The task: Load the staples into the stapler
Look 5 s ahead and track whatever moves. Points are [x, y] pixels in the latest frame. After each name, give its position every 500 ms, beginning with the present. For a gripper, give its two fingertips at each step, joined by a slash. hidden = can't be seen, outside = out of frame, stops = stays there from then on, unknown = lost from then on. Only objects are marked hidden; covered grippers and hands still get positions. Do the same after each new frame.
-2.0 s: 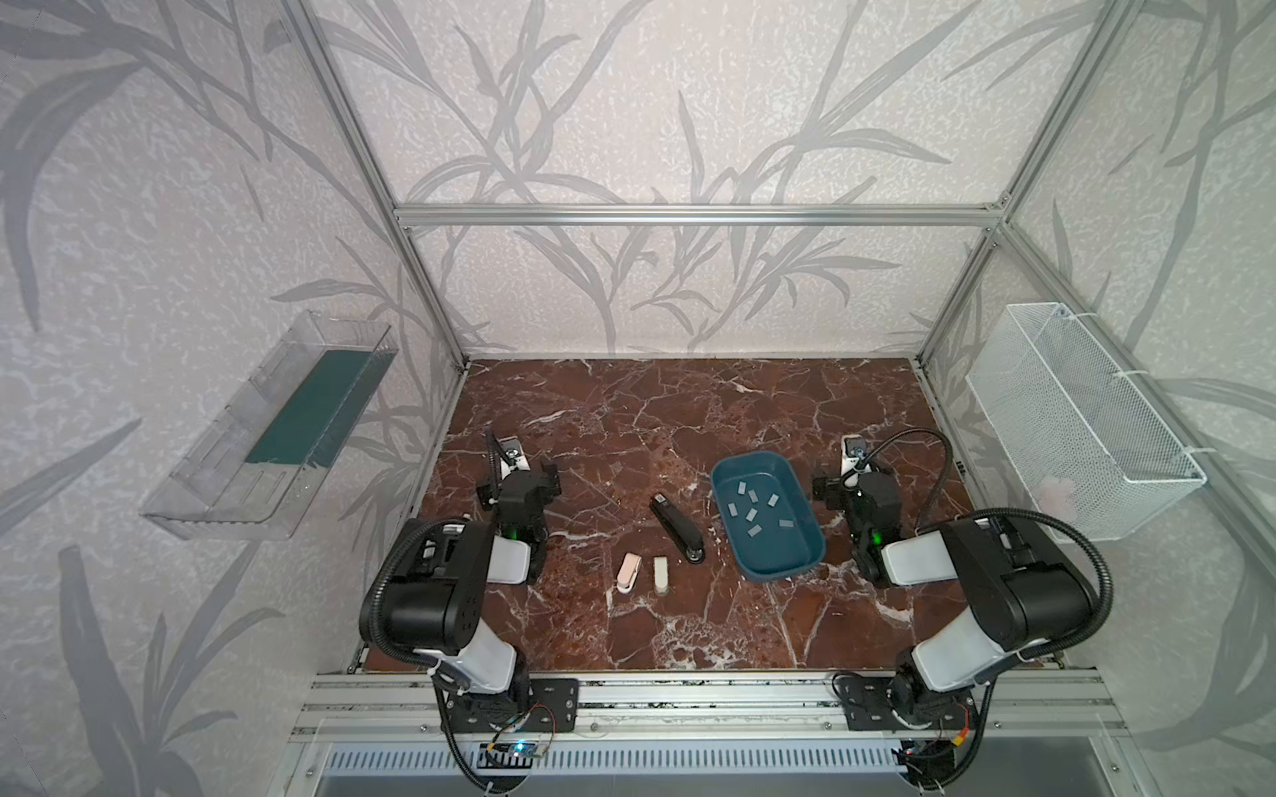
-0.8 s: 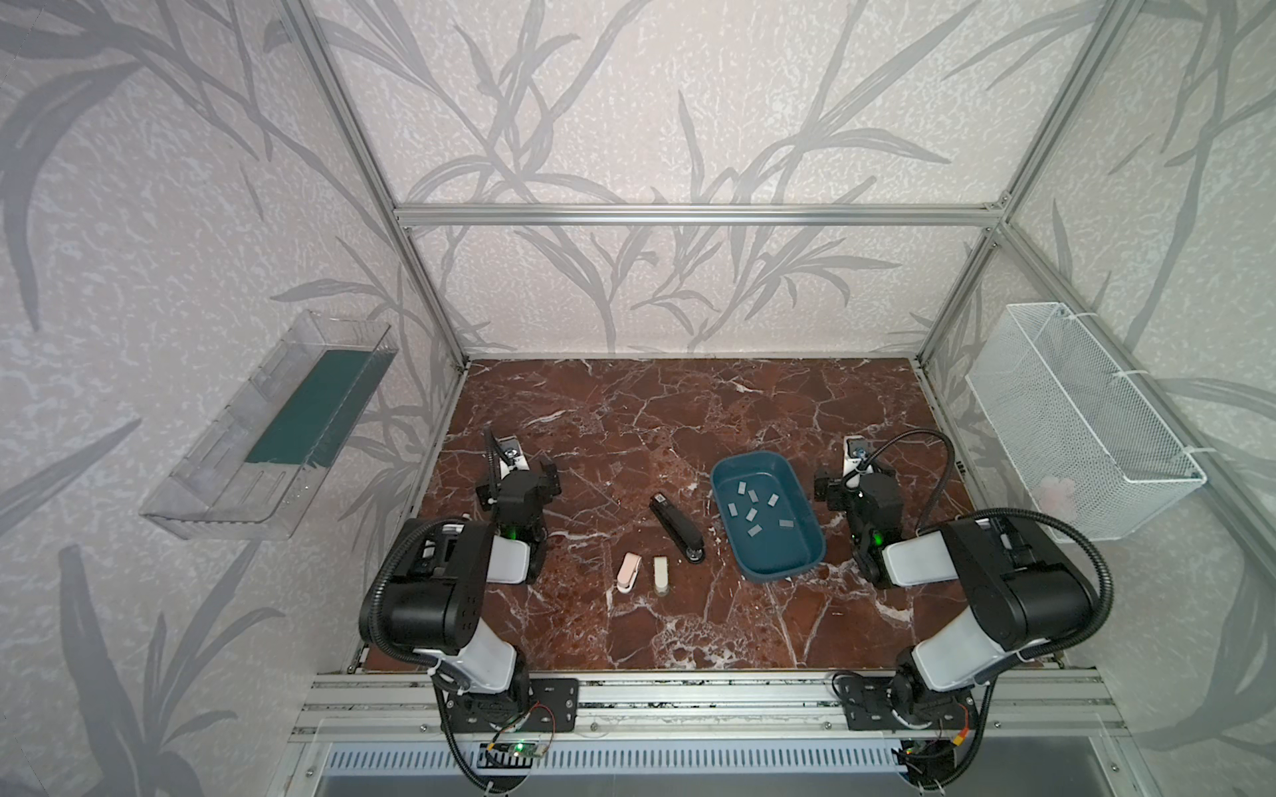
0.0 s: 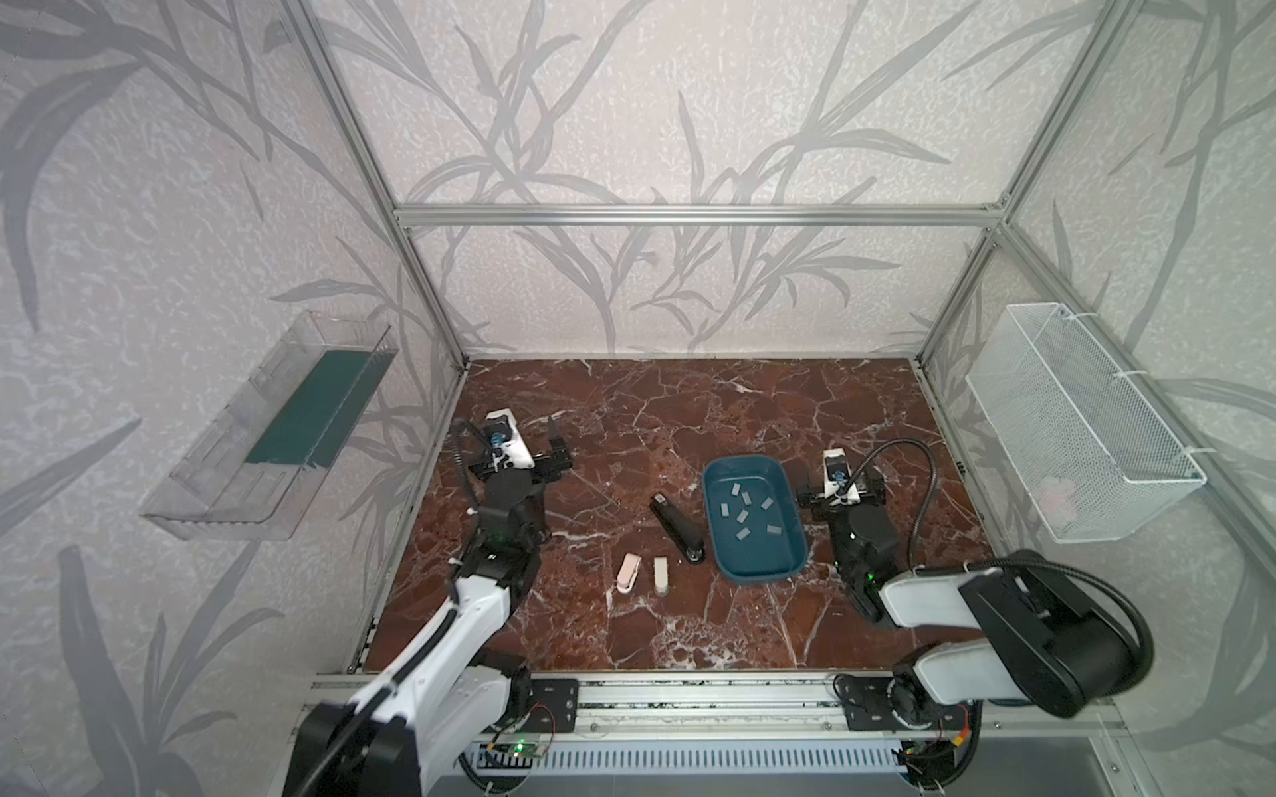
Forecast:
left gripper: [482, 440]/[556, 430] [471, 422]/[536, 414] [546, 373]/[590, 363] [620, 438]/[638, 474] [644, 484]/[650, 524] [664, 497]/[657, 534] [684, 511]/[664, 542] [688, 520]/[662, 543] [688, 518]/[664, 538] [680, 528]/[660, 542] [672, 526]/[656, 540]
right gripper: [801, 488]/[873, 472] [835, 432]/[897, 438] [698, 560]/[740, 534] [698, 566]/[730, 536] [676, 552]/[706, 530] [684, 538]/[713, 521] [737, 538]/[765, 515] [813, 538]/[839, 521] stops

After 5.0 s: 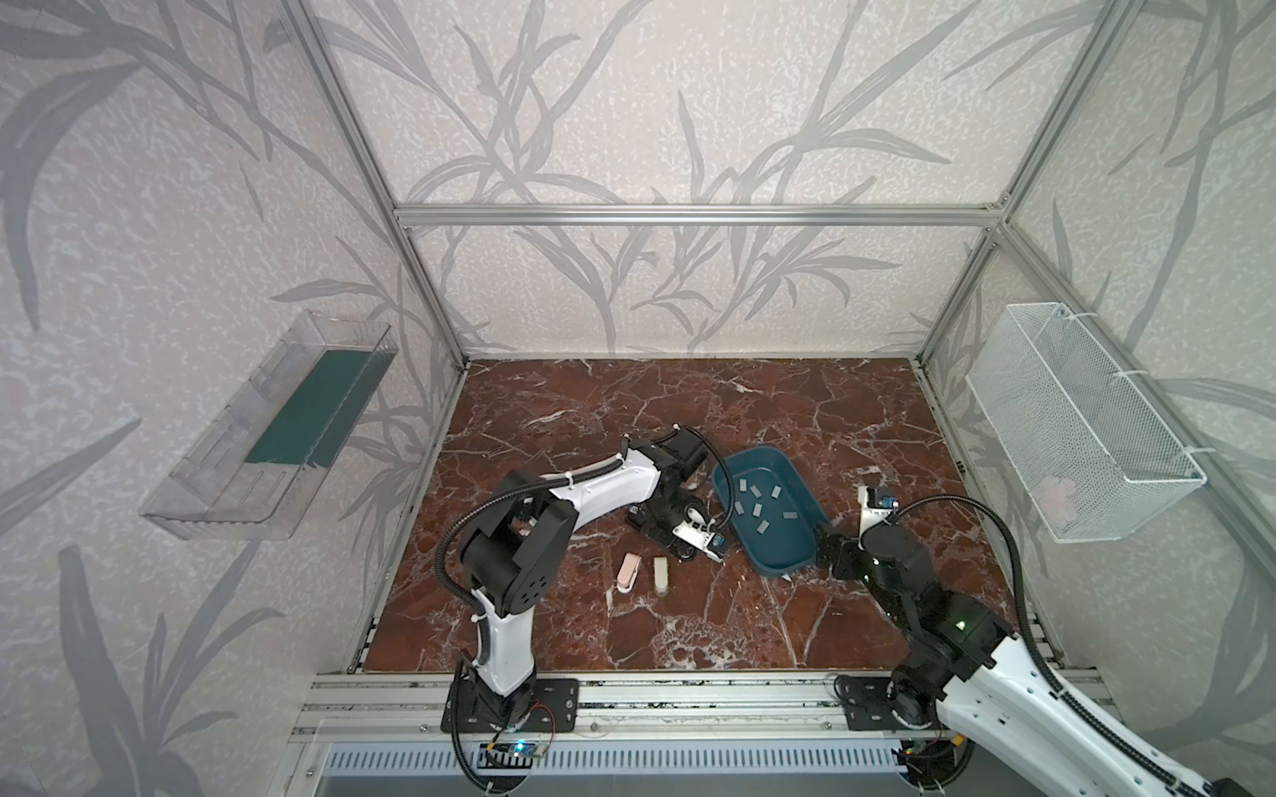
black stapler: [662, 532] [660, 532] [660, 530] [680, 514] [701, 531] [718, 537] [720, 532] [706, 520] [684, 506] stops
left gripper: [672, 526]/[656, 540] [668, 524]/[654, 538] [668, 522]/[654, 536] [683, 503]/[675, 520] [700, 519]/[690, 537] [711, 523]/[701, 541] [706, 518]/[696, 536] [692, 508]/[686, 526] [680, 496]/[676, 512] stops
right gripper: [815, 540]/[839, 526] [814, 538]/[837, 524] [810, 536]/[834, 524] [774, 538]/[792, 553] [739, 547]/[757, 558] [737, 550]/[750, 544] [742, 548]/[754, 534] [738, 540]/[750, 524] [754, 530]/[782, 510] [724, 523]/[743, 496] [706, 536]/[716, 502]

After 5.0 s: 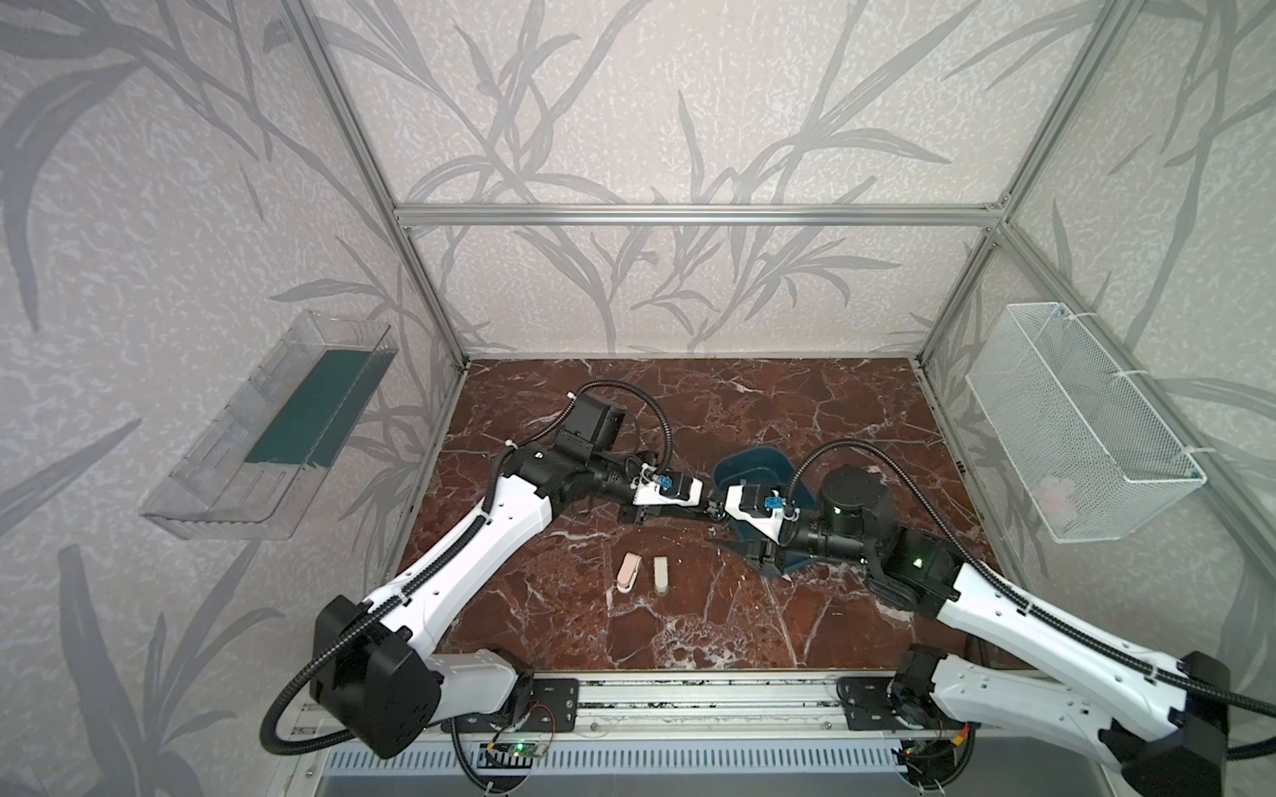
black stapler: [680, 510] [681, 513] [682, 516] [680, 514] [682, 506] [678, 490] [681, 477] [688, 481] [695, 491] [699, 491] [689, 498]
left gripper: [676, 498]/[672, 516] [674, 500]/[670, 518] [672, 502]/[668, 520] [666, 496]/[662, 514] [660, 484]/[656, 502] [646, 456]/[644, 476] [621, 440]/[619, 456] [597, 411]/[603, 421] [638, 421]/[641, 437] [661, 440]/[655, 458] [660, 447]/[649, 463]
right gripper: [706, 536]/[716, 502] [698, 531]/[706, 507] [692, 526]/[698, 512] [690, 524]/[696, 510] [690, 518]/[696, 504] [708, 516]/[714, 502] [728, 511]/[735, 497] [725, 515]/[735, 501] [719, 521]/[729, 508] [723, 519]/[733, 507] [711, 534]/[724, 524]

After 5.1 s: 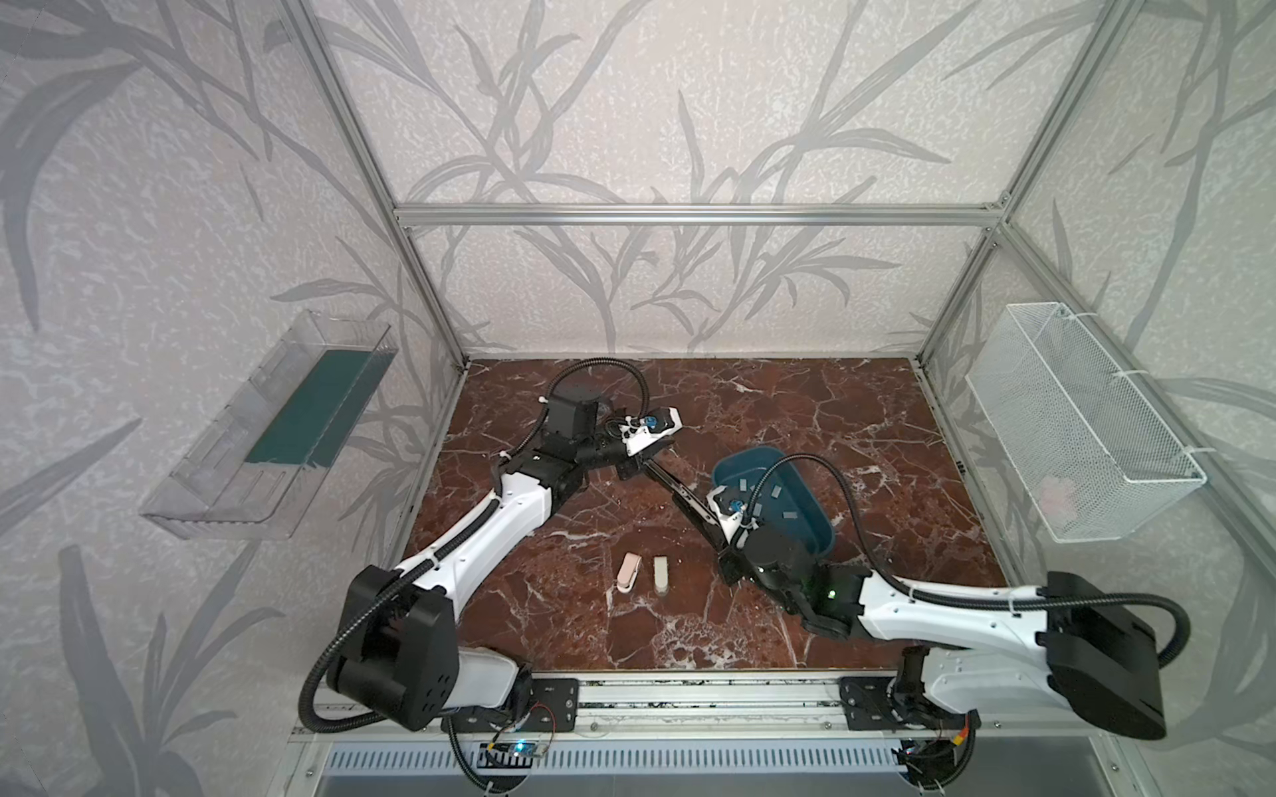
small white stapler: [660, 576] [660, 576] [660, 576] [660, 576] [660, 576] hidden hidden hidden hidden [708, 508] [696, 480]
left gripper: [660, 448]/[648, 464] [660, 448]/[646, 462] [656, 448]/[642, 462] [658, 452]/[646, 468] [661, 492]/[643, 520] [668, 534]/[641, 555] [673, 569]/[642, 579] [674, 571]/[653, 574] [684, 550]/[669, 559] [706, 503]/[696, 517] [690, 472]/[692, 488]
right gripper: [708, 538]/[722, 528] [696, 538]/[710, 530] [688, 538]/[702, 530] [684, 532]/[700, 524] [745, 500]/[756, 478] [755, 499]/[764, 471] [752, 504]/[760, 474] [752, 504]/[760, 474] [755, 503]/[761, 473] [763, 497]/[769, 469] [766, 494]/[770, 466]

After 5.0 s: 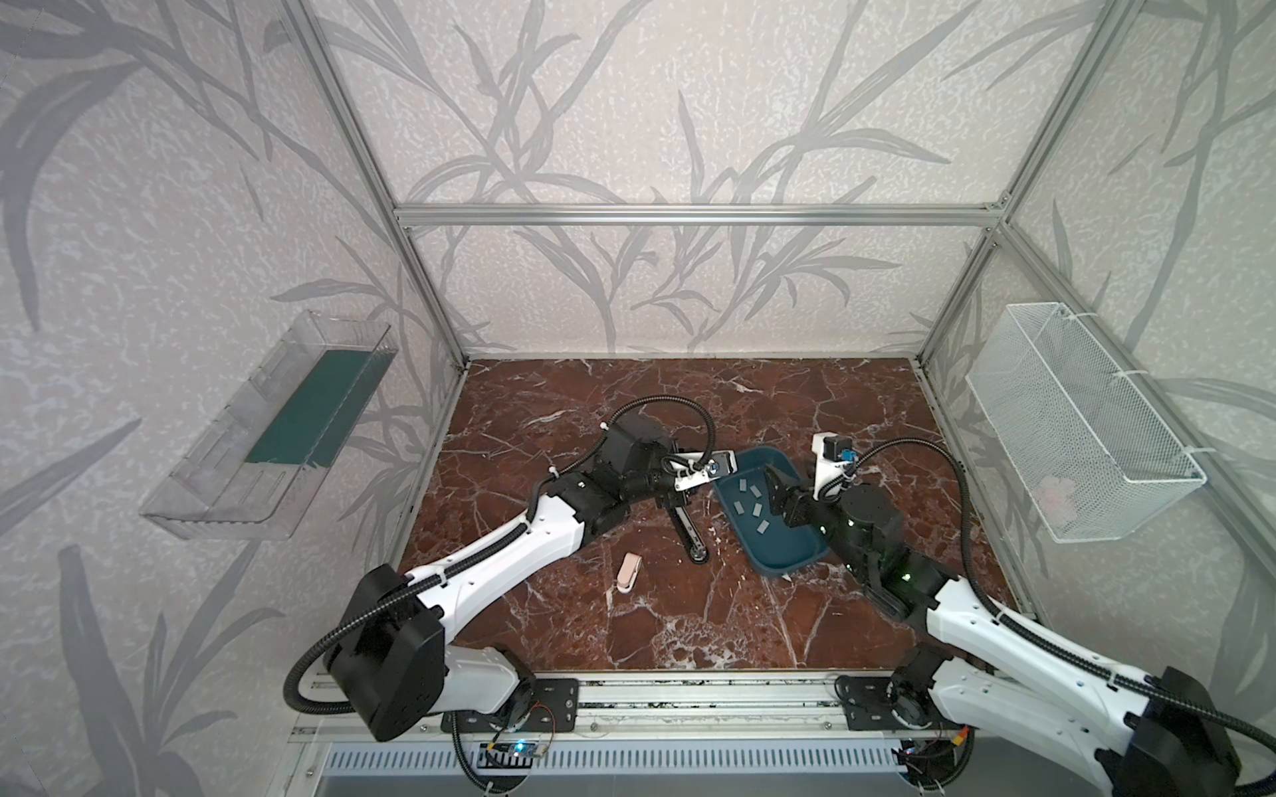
small white stapler: [696, 480] [700, 486] [705, 493] [707, 493] [704, 491] [697, 493] [691, 500] [688, 523] [690, 528] [696, 517] [695, 528]
left gripper: [690, 472]/[692, 488] [694, 478]/[695, 493] [699, 485]/[699, 501] [701, 485]/[701, 501] [697, 483]/[697, 499] [691, 485]/[691, 501] [685, 491]/[684, 507] [682, 513]/[678, 529] [684, 518]/[680, 534] [679, 503]/[676, 522] [650, 483]/[641, 514]
right gripper: [766, 494]/[770, 466] [743, 507]/[744, 478] [736, 506]/[739, 476] [729, 515]/[729, 482] [724, 516]/[726, 484] [716, 536]/[727, 501] [707, 550]/[723, 514] [694, 541]/[703, 517] [693, 537]/[699, 522] [694, 526]/[701, 512] [690, 536]/[700, 525]

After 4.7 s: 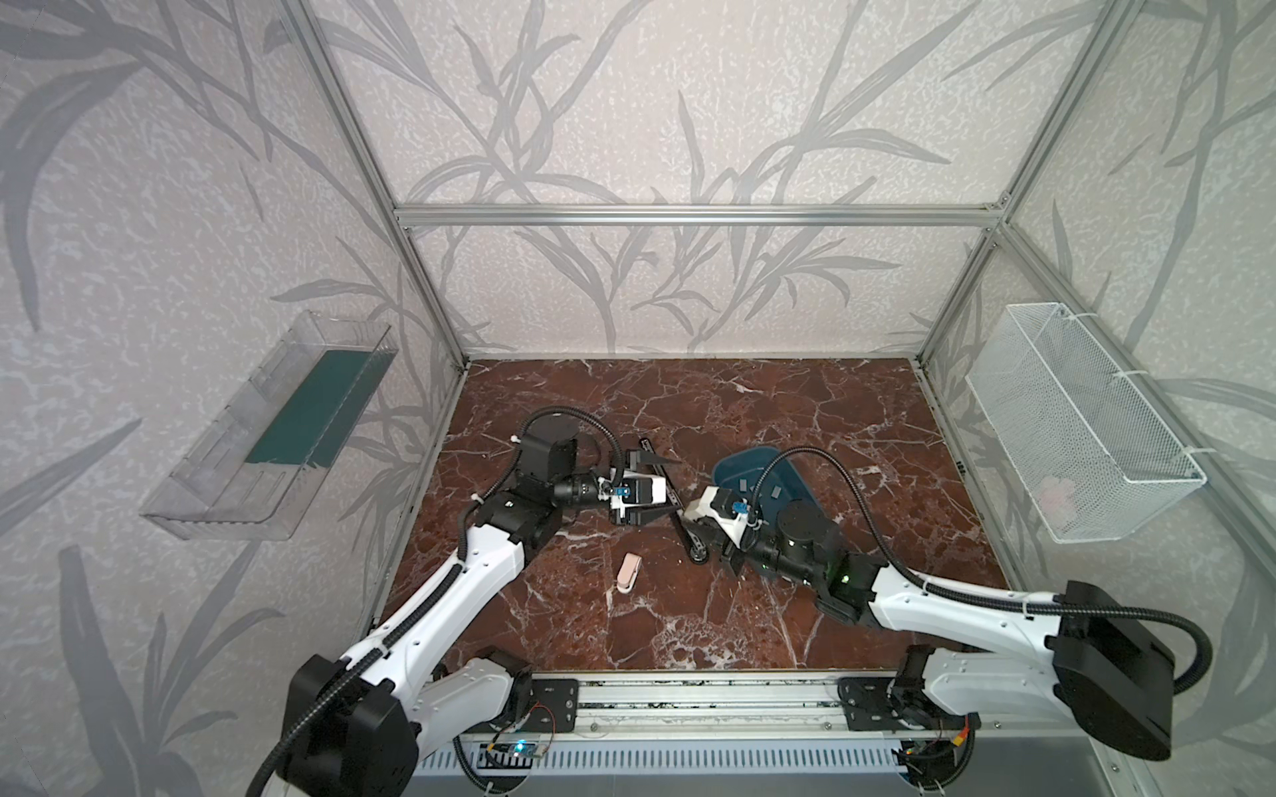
small white stapler: [700, 510] [691, 540] hidden hidden hidden hidden [692, 554] stops
left gripper: [676, 492]/[674, 514] [633, 476]/[620, 514] [602, 507]/[578, 549] [602, 538]/[571, 572] [616, 547]/[584, 573] [629, 557]/[597, 576] [642, 566]/[610, 578] [640, 572]/[615, 575] [638, 576]/[618, 572] [652, 563]/[633, 564] [687, 527]/[673, 538]
right gripper: [696, 520]/[704, 506] [686, 547]/[698, 537] [676, 559]/[690, 551] [679, 559]/[693, 550] [685, 559]/[701, 547] [687, 562]/[705, 544] [690, 564]/[710, 542] [720, 549]/[737, 524] [726, 540]/[744, 516] [728, 542]/[746, 518] [739, 541]/[757, 517]

